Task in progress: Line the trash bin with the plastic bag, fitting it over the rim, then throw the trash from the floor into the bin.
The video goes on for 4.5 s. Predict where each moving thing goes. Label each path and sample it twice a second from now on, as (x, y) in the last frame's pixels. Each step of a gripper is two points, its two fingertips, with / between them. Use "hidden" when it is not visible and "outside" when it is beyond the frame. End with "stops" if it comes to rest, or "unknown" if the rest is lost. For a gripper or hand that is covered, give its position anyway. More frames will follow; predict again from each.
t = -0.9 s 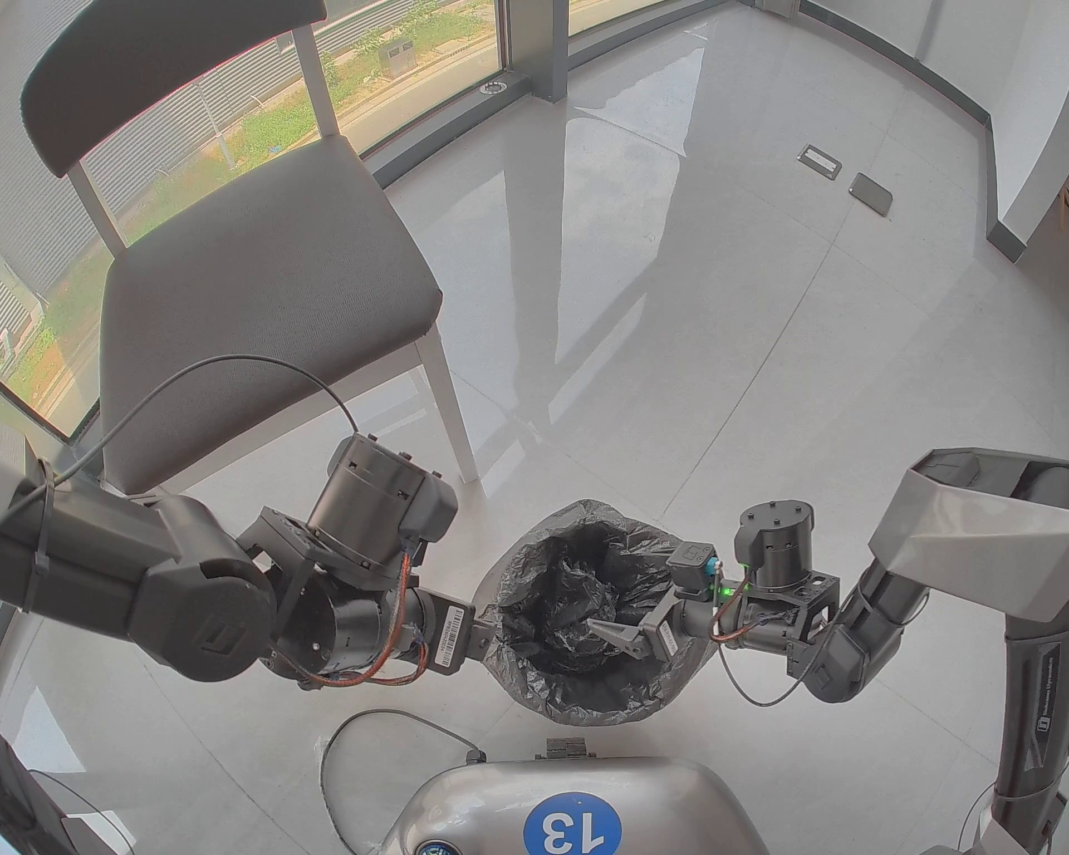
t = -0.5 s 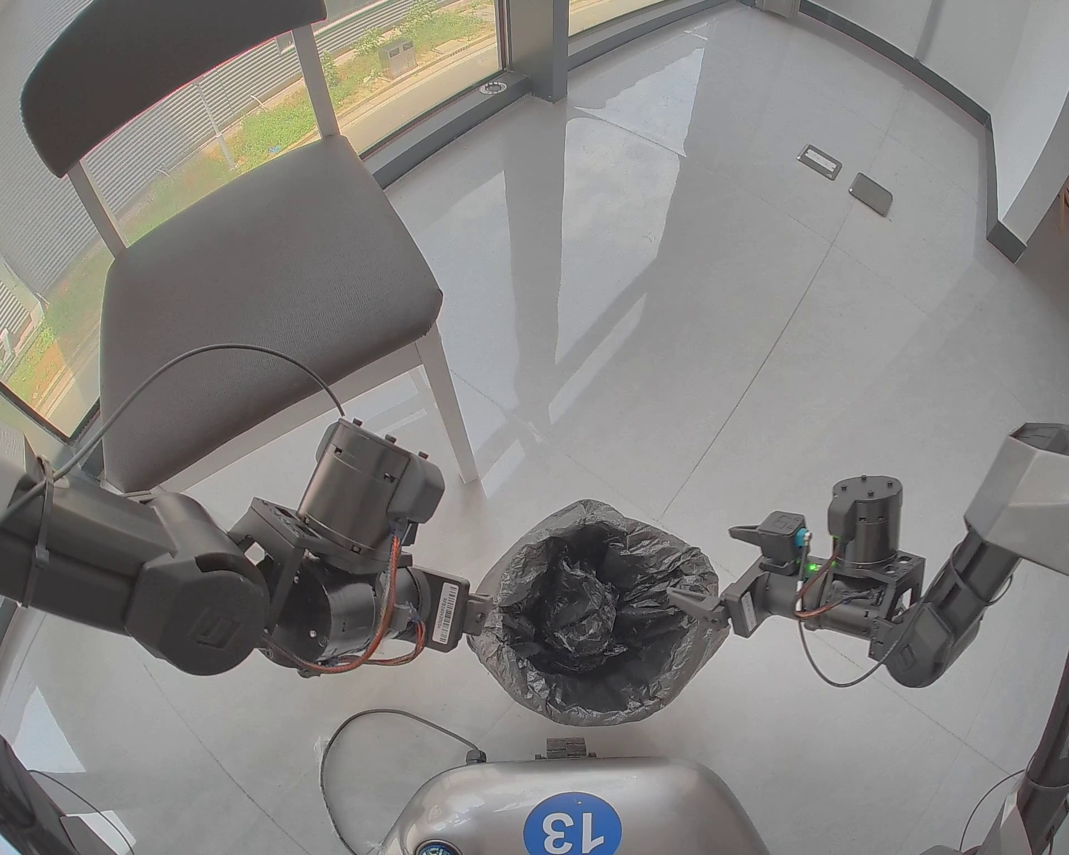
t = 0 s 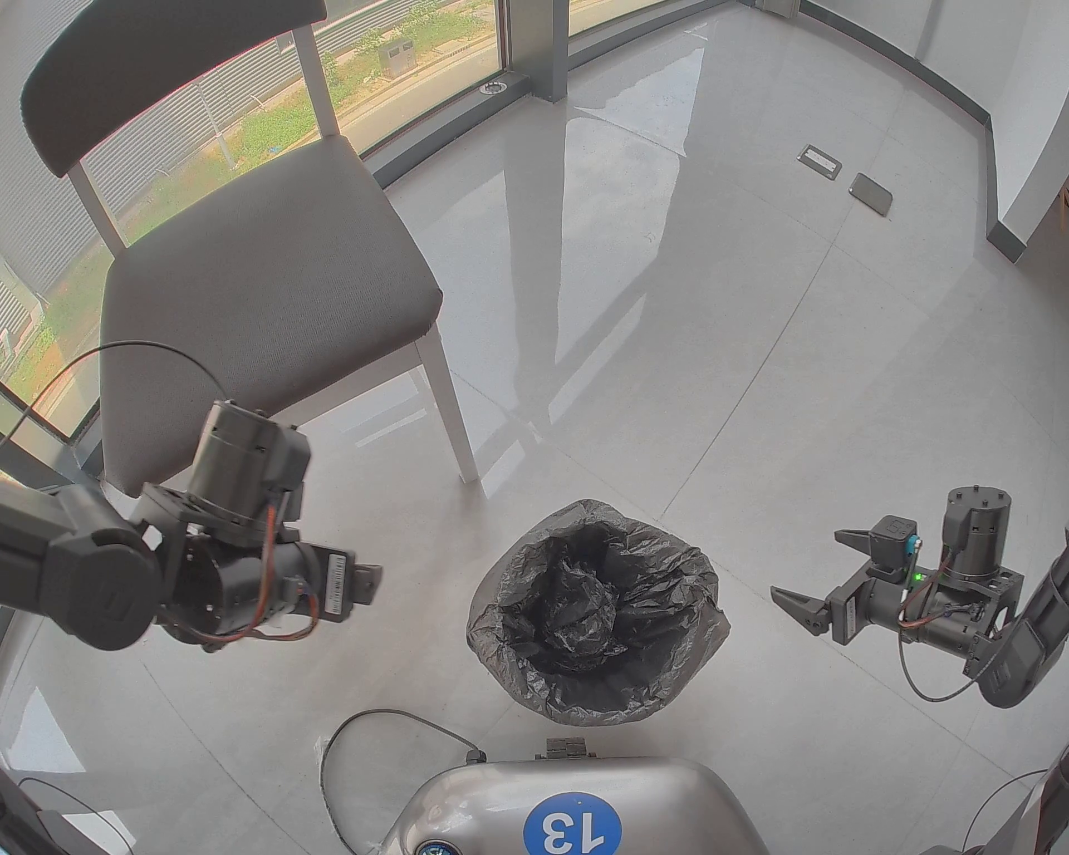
robot's left gripper: (280, 555)/(379, 578) (170, 563)/(261, 585) (105, 584)/(192, 601) (61, 658)/(146, 688) (3, 696)/(81, 723) (5, 733)/(79, 762) (18, 705)/(90, 731) (34, 713)/(109, 743) (36, 712)/(111, 742) (60, 720)/(140, 764)
robot's right gripper: (775, 592)/(836, 542) (843, 591)/(905, 545) (896, 592)/(959, 549) (941, 557)/(1004, 518) (972, 611)/(1033, 569) (1011, 677)/outside (1040, 681)/outside (1034, 678)/outside (1020, 692)/outside (994, 726)/(1053, 681)

